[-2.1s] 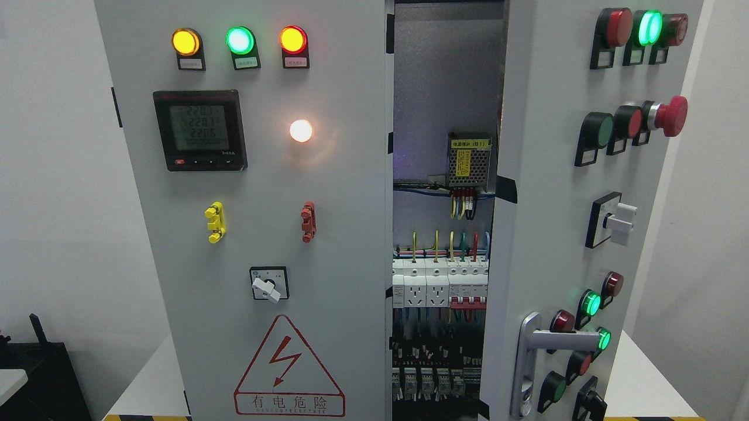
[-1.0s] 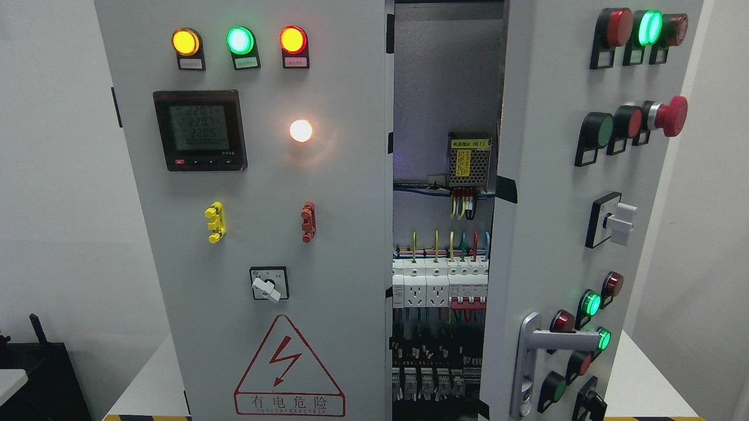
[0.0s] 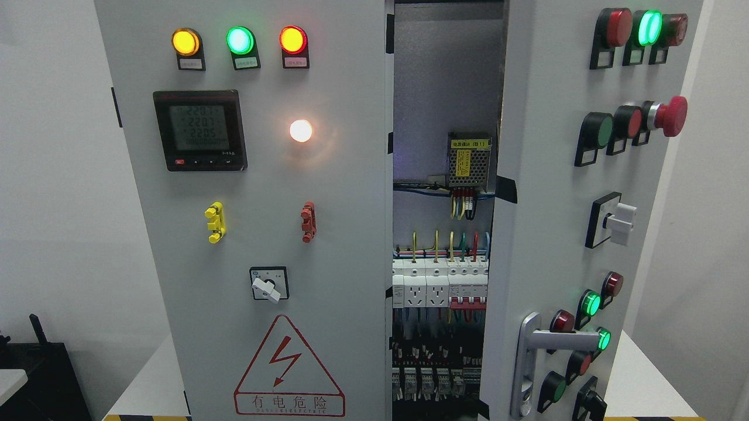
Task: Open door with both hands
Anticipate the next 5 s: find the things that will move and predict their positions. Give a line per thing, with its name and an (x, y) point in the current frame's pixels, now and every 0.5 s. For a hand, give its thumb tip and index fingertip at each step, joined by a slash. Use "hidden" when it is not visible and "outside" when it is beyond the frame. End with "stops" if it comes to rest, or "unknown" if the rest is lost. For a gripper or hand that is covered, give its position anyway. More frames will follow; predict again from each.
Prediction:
dark grey robot hand: outside outside outside outside outside outside outside outside outside (126, 420)/(232, 398) (118, 397)/(225, 369)

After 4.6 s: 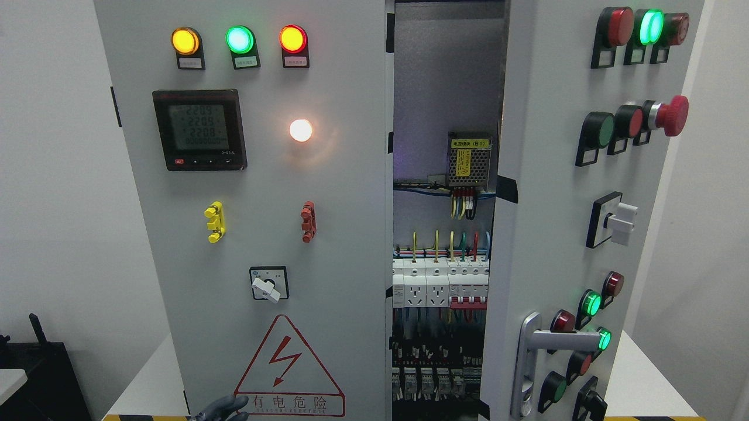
dark grey robot hand: (126, 420)/(232, 398) (116, 390)/(223, 361) (102, 343)/(219, 315) (100, 278)/(229, 263) (116, 202)/(255, 211) (151, 181)/(283, 207) (193, 179)/(314, 213) (249, 176)/(362, 215) (307, 173)/(413, 220) (362, 170)/(468, 225) (402, 152)/(503, 211)

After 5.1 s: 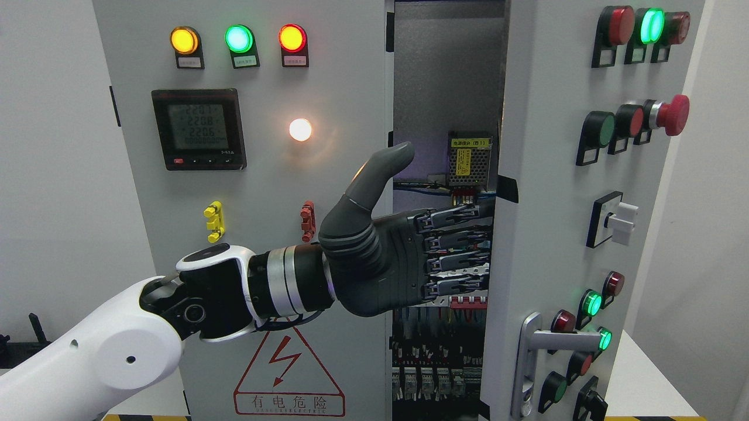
grey cabinet door with lever handle: (582, 201) (609, 204) (636, 207) (659, 210) (676, 216) (693, 222) (696, 222) stops
dark grey robot hand: (410, 147)/(510, 207) (458, 151)/(557, 213) (507, 155)/(604, 219) (562, 160)/(651, 227) (628, 170)/(700, 238) (693, 179)/(748, 250) (709, 178)/(748, 248) (710, 175)/(748, 240) (714, 182)/(748, 245) (733, 196)/(748, 263) (735, 208)/(748, 274)

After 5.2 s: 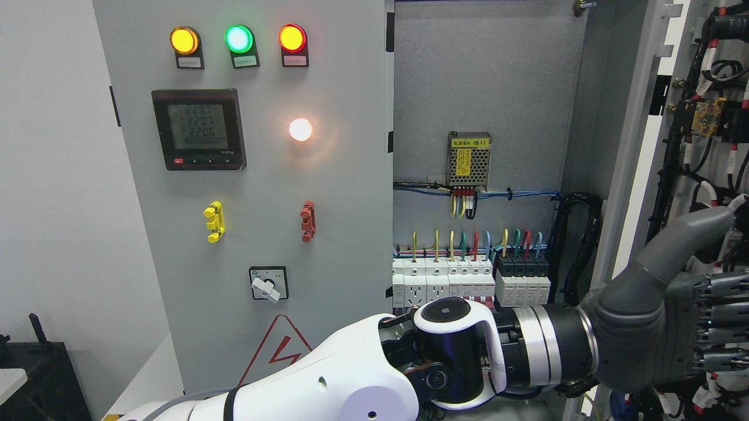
dark grey robot hand: (730, 212)/(748, 276) (726, 214)/(748, 277) (724, 220)/(748, 279) (721, 219)/(748, 280) (654, 216)/(699, 272) (571, 213)/(637, 262) (489, 209)/(574, 252) (441, 283)/(516, 324) (418, 373)/(479, 411) outside outside

